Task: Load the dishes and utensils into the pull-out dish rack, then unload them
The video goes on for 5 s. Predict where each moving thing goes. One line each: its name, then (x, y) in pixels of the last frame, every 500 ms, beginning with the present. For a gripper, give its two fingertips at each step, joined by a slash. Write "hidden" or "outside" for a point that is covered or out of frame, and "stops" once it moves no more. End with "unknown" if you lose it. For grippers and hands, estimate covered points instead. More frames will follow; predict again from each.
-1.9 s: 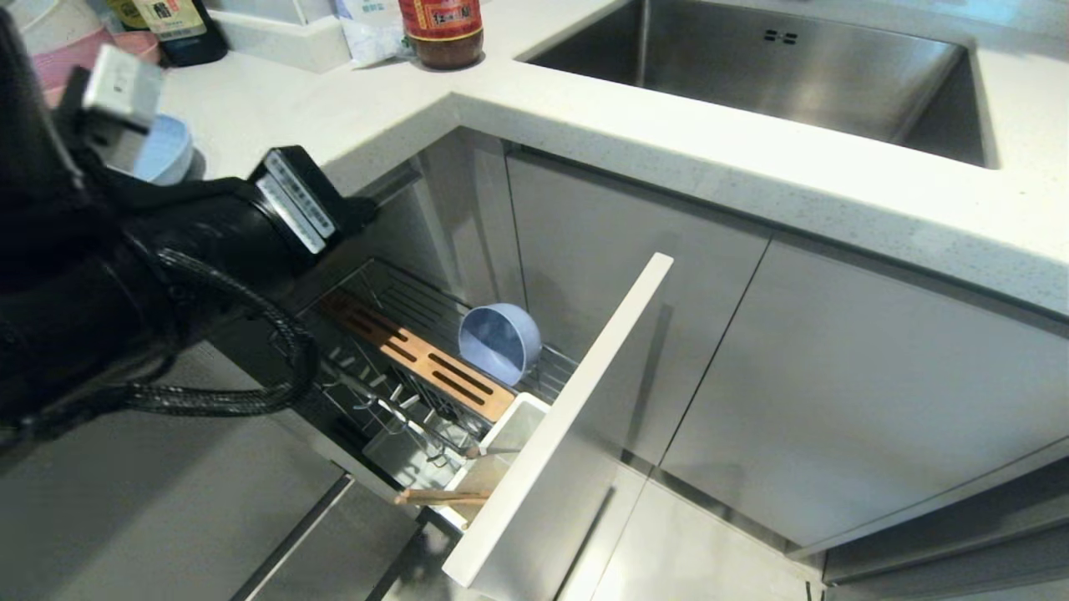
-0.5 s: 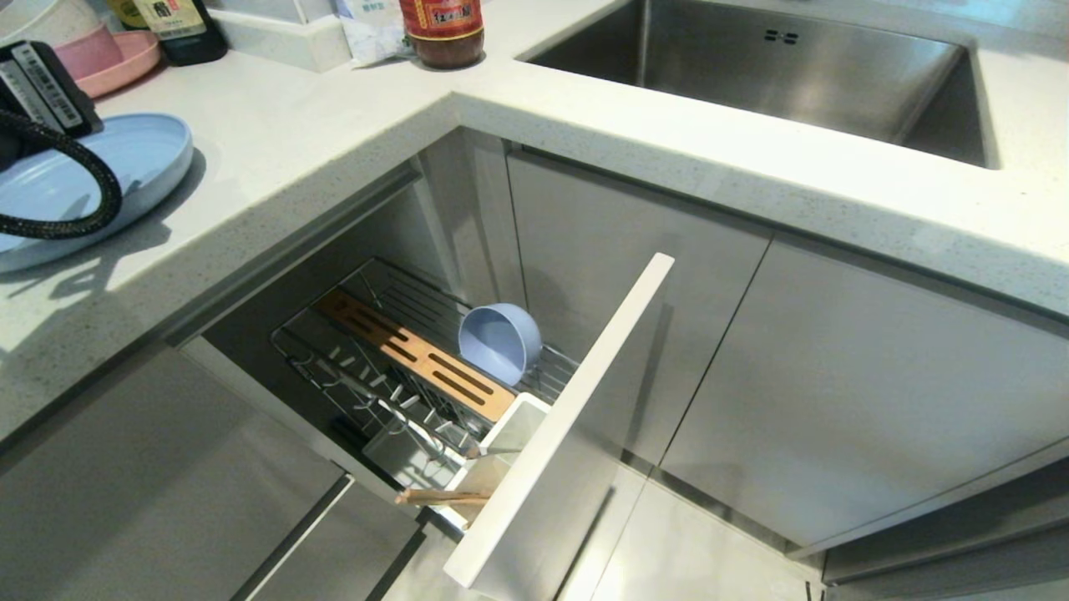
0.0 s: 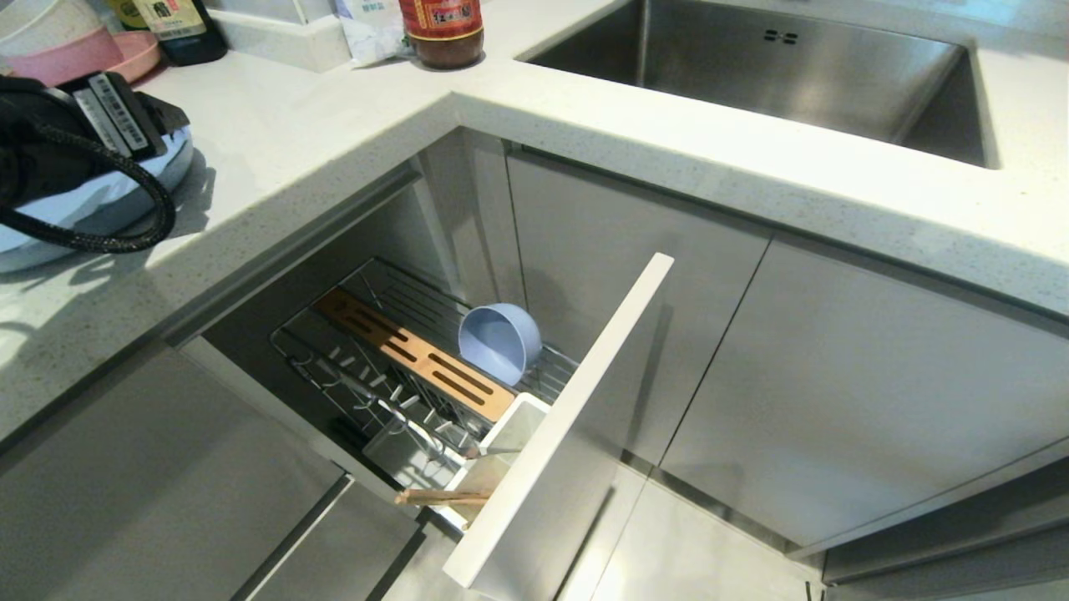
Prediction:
blue plate: (70, 187) (70, 187) (70, 187) (70, 187) (64, 187) (22, 159) (12, 105) (35, 52) (175, 69) (319, 137) (416, 272)
robot's left gripper: (71, 137)/(182, 113) (99, 163)/(223, 138) (111, 172)/(238, 148) (149, 168)/(208, 157) (170, 157)/(176, 156) (94, 85)/(98, 84) outside outside outside outside (476, 152)/(478, 149)

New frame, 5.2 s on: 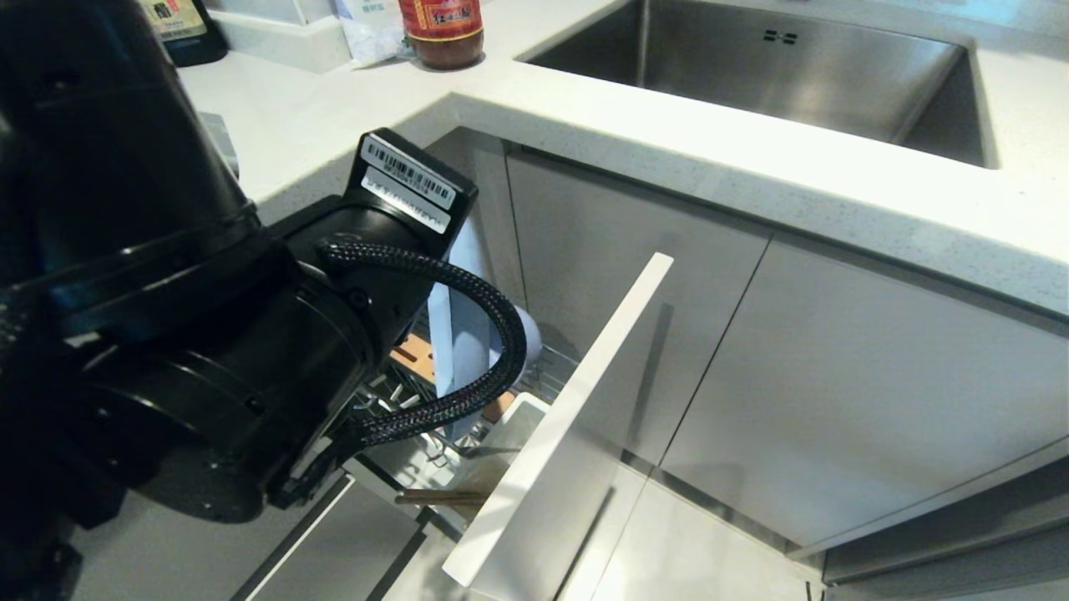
blue plate: (454, 326) (446, 349) (439, 360) (433, 365) (428, 367) (437, 377) (440, 380) (443, 382) (446, 384) (444, 386) (436, 389)
robot's left gripper: (454, 190)/(456, 187) (422, 240)/(423, 238) (419, 258)/(420, 256) (402, 265)/(403, 263) (399, 275)/(399, 273) (409, 289)/(409, 287) (408, 295)/(408, 294) (416, 308)/(416, 306) (417, 314)/(417, 313) (414, 317)/(415, 315) (411, 336)/(419, 304)

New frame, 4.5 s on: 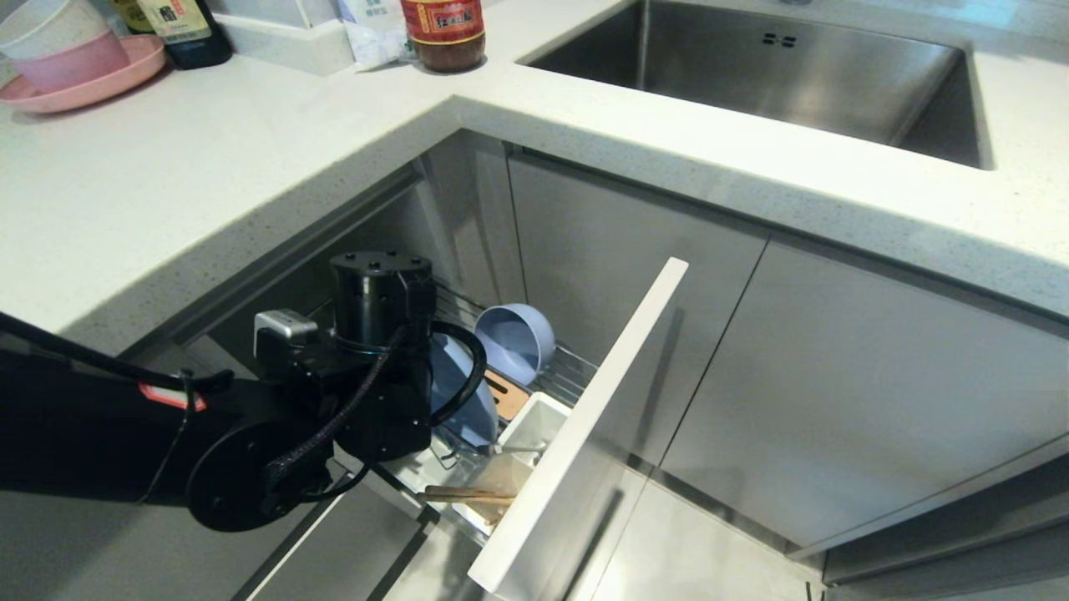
robot's left gripper: (414, 318)/(415, 316) (410, 337)/(419, 302) (393, 358)/(415, 291) (367, 355)/(394, 284) (338, 294)/(339, 293) (219, 229)/(220, 228) outside outside outside outside outside

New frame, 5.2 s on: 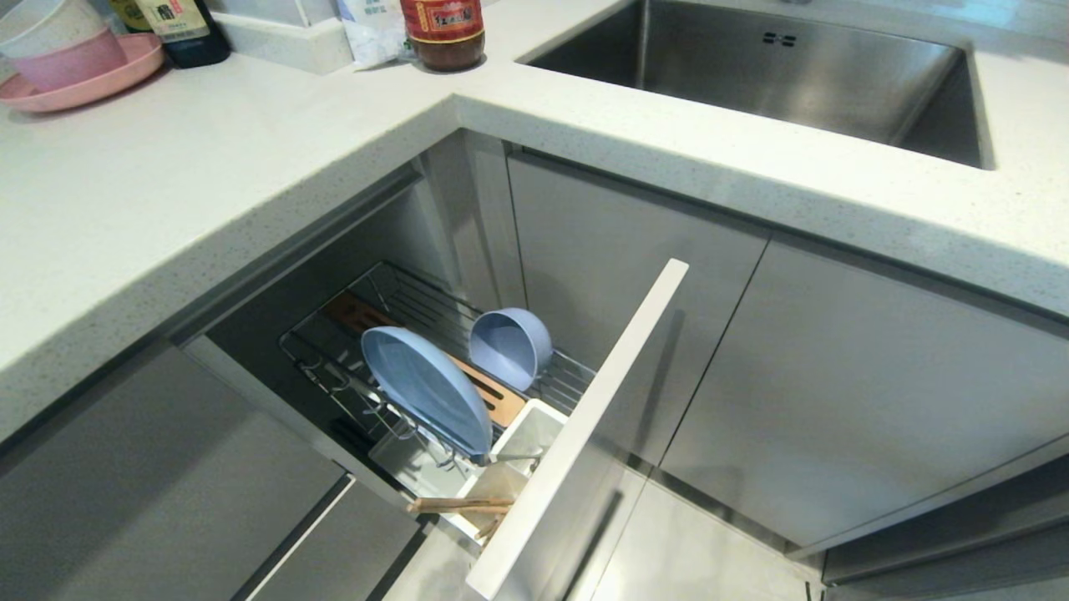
robot's left gripper: outside outside outside outside outside (182, 65)/(183, 62) (349, 226)/(351, 224) (380, 275)/(382, 274) (366, 317)/(420, 266) (384, 366)/(449, 295) (396, 396)/(464, 327)

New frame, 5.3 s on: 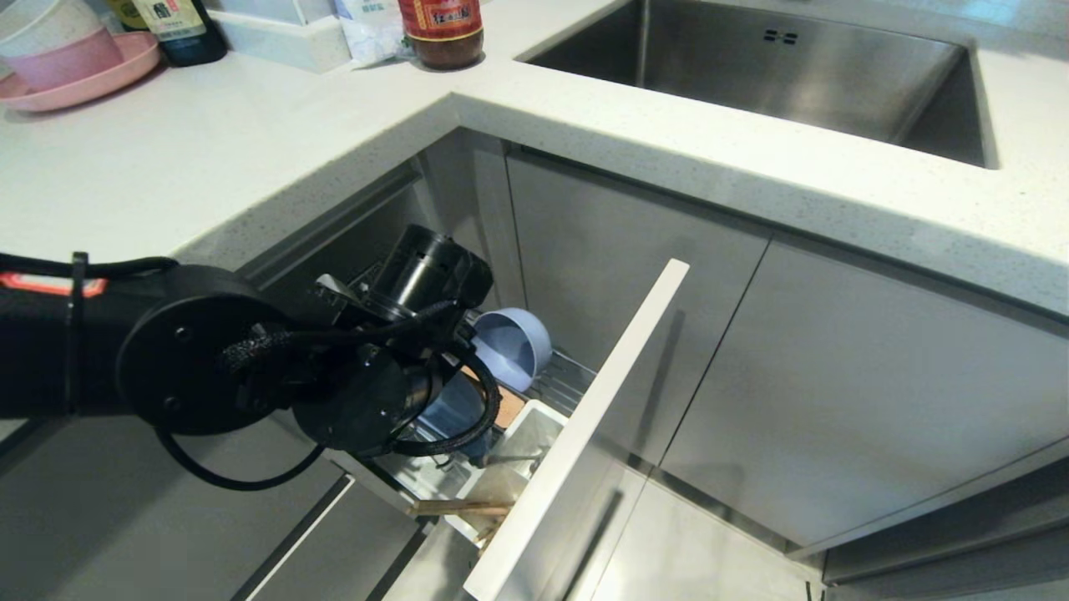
blue plate: (426, 392) (427, 394) (427, 395) (427, 377) (426, 346) hidden hidden hidden hidden hidden hidden
robot's left gripper: (398, 402)/(468, 334) (419, 387)/(455, 353) (443, 368)/(448, 363) (449, 350)/(454, 345) (451, 308)/(456, 303) (404, 176)/(409, 168) outside outside outside outside outside

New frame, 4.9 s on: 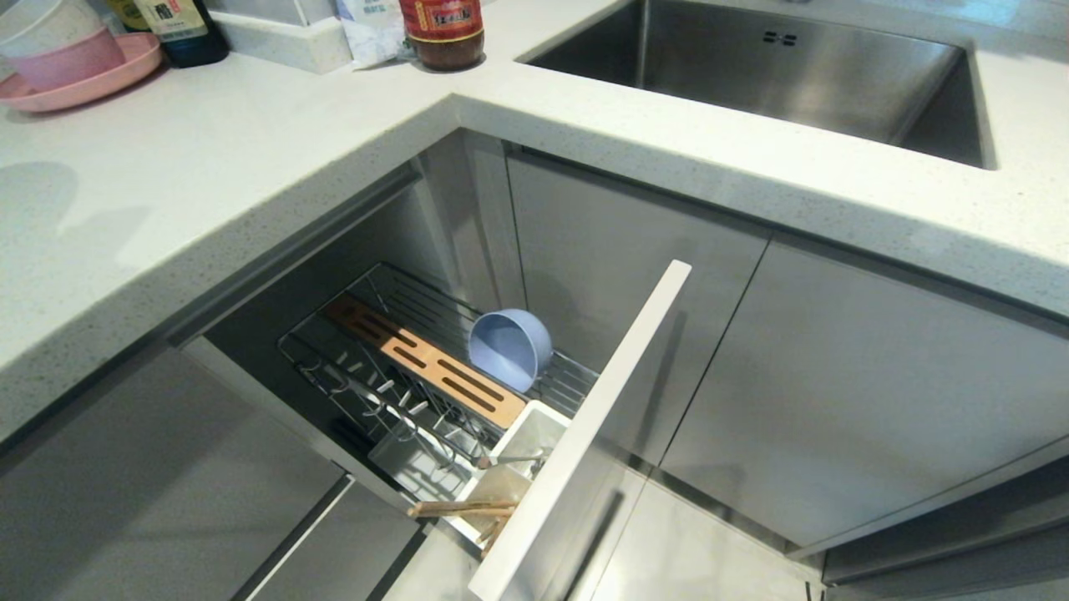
blue plate: hidden hidden hidden (0, 109) (0, 132) (0, 177) (0, 183) (0, 185) (0, 187) hidden (0, 192)
robot's left gripper: outside outside outside outside outside/(29, 177) outside/(103, 175) outside/(42, 140) (59, 134)/(60, 133) (264, 225)/(265, 224) (391, 303)/(393, 302) (444, 327)/(445, 326)

